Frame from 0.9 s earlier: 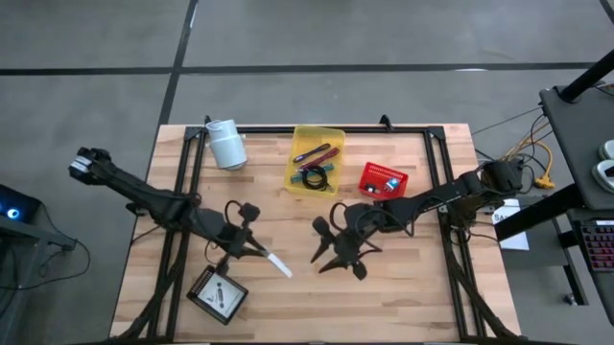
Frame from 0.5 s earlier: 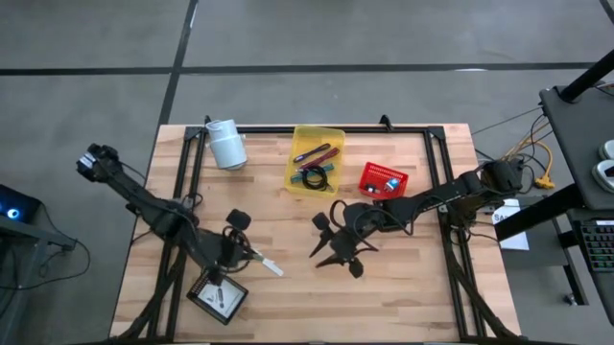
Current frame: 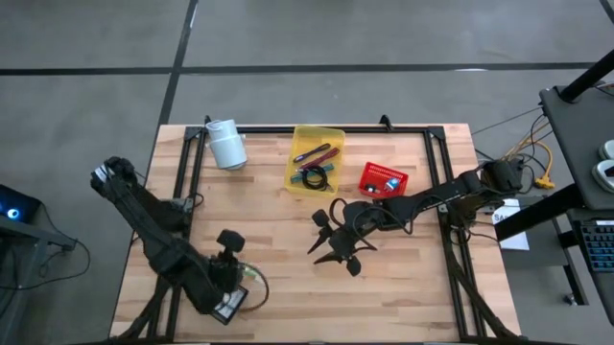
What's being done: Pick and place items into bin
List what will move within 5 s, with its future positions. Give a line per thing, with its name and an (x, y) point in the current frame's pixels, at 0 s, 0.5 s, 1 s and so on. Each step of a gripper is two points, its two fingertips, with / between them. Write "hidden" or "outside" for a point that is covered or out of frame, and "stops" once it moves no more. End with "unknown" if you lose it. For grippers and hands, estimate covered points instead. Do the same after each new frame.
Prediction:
flat white packet: (248, 272) (236, 281) (226, 286) (221, 290) (219, 293) hidden hidden hidden hidden hidden (219, 294)
robot's left gripper: (244, 269)/(244, 270) (228, 279)/(228, 280) (218, 286)/(217, 287) (216, 290)/(216, 291) (219, 289)/(218, 294) (223, 288)/(221, 295) (248, 268)/(248, 276) (273, 265)/(271, 273) (267, 203)/(268, 211) (249, 196)/(250, 200) (241, 198)/(241, 198)
robot's right gripper: (313, 263)/(308, 255) (312, 260)/(307, 253) (311, 259)/(307, 253) (311, 259)/(307, 253) (311, 259)/(307, 253) (311, 259)/(307, 253) (307, 238)/(306, 232) (310, 224)/(310, 219) (318, 225)/(317, 221) (319, 226)/(319, 222) (328, 218)/(328, 214)

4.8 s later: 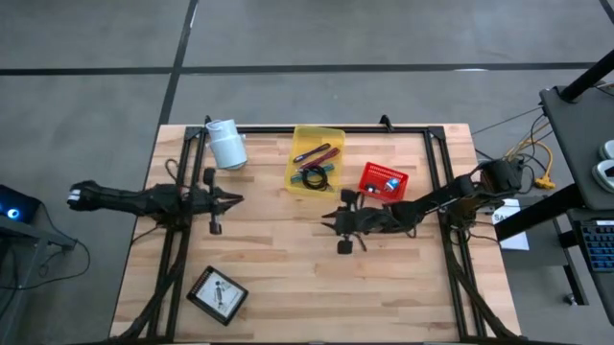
robot's right gripper: (320, 222)/(321, 218) (347, 210)/(347, 206) (378, 204)/(378, 201) (389, 199)/(389, 196) stops

